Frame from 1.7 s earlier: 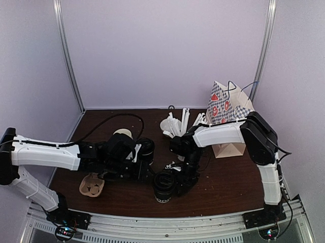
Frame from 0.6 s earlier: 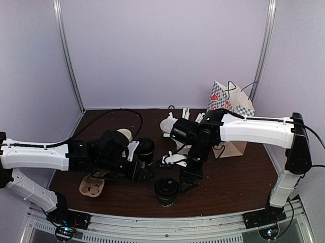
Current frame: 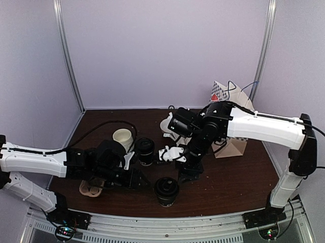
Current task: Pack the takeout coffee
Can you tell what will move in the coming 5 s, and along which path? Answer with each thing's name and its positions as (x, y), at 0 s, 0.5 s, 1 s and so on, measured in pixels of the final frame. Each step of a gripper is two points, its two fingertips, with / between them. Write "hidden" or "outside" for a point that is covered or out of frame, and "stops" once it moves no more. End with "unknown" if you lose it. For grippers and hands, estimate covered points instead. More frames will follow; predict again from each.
black lidded coffee cup: (167, 191) (169, 190) (171, 190) (173, 189) (174, 188) (176, 187) stops
robot's left gripper: (142, 185)/(150, 185) (151, 188)/(158, 187) (153, 189)/(160, 188) (152, 181)/(161, 181) (153, 185)/(160, 184) (156, 188)/(163, 186) (150, 183)/(159, 181) (148, 179)/(160, 179) (150, 181)/(162, 181) (152, 181)/(163, 181) (159, 177)/(167, 176)
robot's right gripper: (179, 185)/(177, 169) (175, 196)/(170, 179) (172, 194)/(169, 178) (179, 192)/(176, 174) (185, 197)/(174, 175) (176, 195)/(167, 174) (183, 194)/(176, 174) (189, 194)/(180, 172) (185, 192)/(176, 170) (182, 190)/(176, 172) (180, 187)/(178, 170)

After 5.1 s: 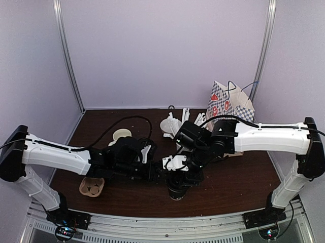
robot's left gripper: (161, 177)/(169, 176) (157, 180)/(164, 178) (159, 182)/(165, 180) (161, 182)/(167, 180) (161, 180)/(167, 178) (165, 180)/(169, 178) (170, 177)/(171, 176) (170, 179)/(171, 176) (169, 180)/(172, 177) (166, 178)/(174, 175) (154, 167)/(164, 166)

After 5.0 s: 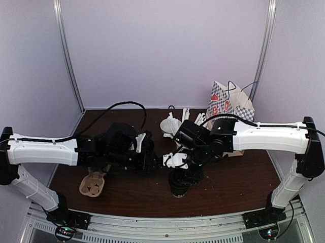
black lidded coffee cup: (179, 183) (180, 183) (202, 166) (232, 158) (260, 153) stops
blue checkered paper bag: (230, 120) (230, 120) (230, 120) (231, 119) (232, 117) (232, 117) (232, 117) (232, 117) (232, 114) (235, 96) (231, 73)
robot's left gripper: (154, 167)/(164, 166) (145, 157)/(155, 157) (134, 149)/(144, 149) (130, 142)/(141, 143) (128, 143)/(139, 144) (127, 145)/(138, 146) (129, 146)/(139, 147) (126, 145)/(137, 146) (125, 149)/(135, 149) (120, 147)/(131, 148) (98, 130)/(112, 133)
robot's right gripper: (181, 185)/(180, 168) (181, 184)/(181, 168) (202, 166)/(205, 152) (245, 156)/(253, 147) (258, 147)/(267, 142) (257, 145)/(268, 139) (262, 116)/(274, 111) (251, 98)/(259, 98) (247, 92)/(247, 92) (255, 66)/(255, 66) (266, 51)/(266, 51)

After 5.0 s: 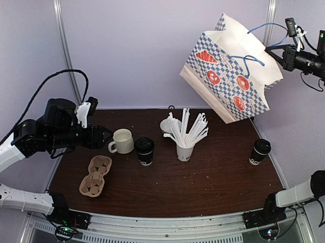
blue checkered paper bag: (232, 71) (229, 95) (221, 123) (213, 155) (207, 180) (204, 179) (202, 179) (201, 178) stops
brown cardboard cup carrier: (95, 176) (95, 176) (95, 176) (95, 176) (95, 176) (95, 176) (96, 175) (96, 176) (96, 176) (97, 168) (102, 121)
robot's left gripper: (100, 131)/(113, 134) (91, 127)/(105, 131) (87, 130)/(100, 133) (84, 164)/(97, 167) (89, 173)/(100, 175) (93, 175)/(102, 176) (91, 173)/(101, 174) (91, 174)/(101, 176) (93, 175)/(100, 176) (93, 173)/(99, 174) (99, 121)/(103, 121)
robot's right gripper: (266, 50)/(266, 50) (275, 63)/(275, 63) (267, 82)/(267, 82) (230, 126)/(230, 126) (217, 145)/(217, 145) (212, 143)/(212, 143) (210, 142)/(210, 142) (209, 141)/(209, 141) stops

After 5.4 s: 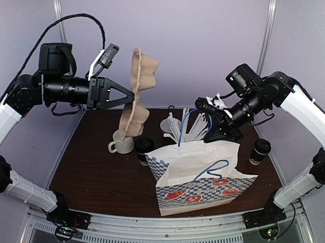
blue checkered paper bag: (198, 178) (193, 171) (193, 171) (188, 173) (185, 174) (183, 175) (184, 176) stops
brown cardboard cup carrier: (139, 94) (187, 112) (196, 142) (187, 164) (181, 175) (178, 180) (181, 185) hidden (183, 188) (183, 188) (181, 191)
robot's left gripper: (135, 97)/(136, 98) (186, 116)/(186, 119) (191, 144)/(191, 149) (186, 169)/(187, 175) (181, 172)/(182, 178) (175, 180)/(176, 187) (175, 179)/(177, 193) (177, 149)/(179, 169) (168, 124)/(174, 144) (180, 143)/(183, 149) (179, 148)/(179, 148)
robot's right gripper: (205, 140)/(205, 140) (205, 133)/(205, 133) (207, 135)/(207, 135) (206, 137)/(206, 137) (202, 139)/(202, 139) (202, 139)/(202, 139) (202, 139)/(202, 139) (201, 140)/(201, 140) (201, 137)/(201, 137) (201, 139)/(201, 139) (218, 128)/(216, 123)

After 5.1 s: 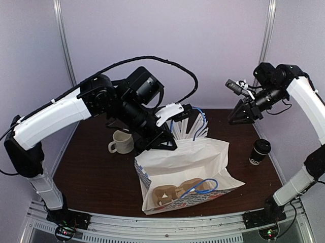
black lidded coffee cup: (260, 152) (260, 152) (260, 152) (260, 152) (260, 152) (260, 152) (260, 152) (260, 151) (248, 127) (234, 126) (222, 134)
blue checkered paper bag: (185, 174) (176, 172) (176, 175) (176, 176) (176, 177) (176, 177) (175, 177) (176, 177) (179, 173) (179, 170) (178, 167)
brown cardboard cup carrier: (181, 192) (173, 189) (173, 193) (173, 193) (173, 193) (173, 193) (172, 193) (173, 193) (175, 190) (175, 186) (173, 184)
robot's left gripper: (175, 147)/(175, 148) (163, 150)/(163, 150) (165, 150)/(165, 150) (165, 151)/(166, 151) (165, 151)/(166, 151) (166, 151)/(166, 152) (166, 153)/(166, 153) (167, 152)/(167, 153) (168, 147)/(168, 148) (170, 143)/(170, 143) (171, 141)/(172, 142)
robot's right gripper: (230, 124)/(229, 120) (261, 141)/(267, 134) (264, 146)/(267, 139) (262, 147)/(266, 139) (262, 147)/(265, 139) (262, 148)/(266, 138) (262, 149)/(265, 140) (263, 149)/(266, 141) (257, 130)/(260, 117) (261, 104)/(260, 86) (250, 128)/(240, 105)

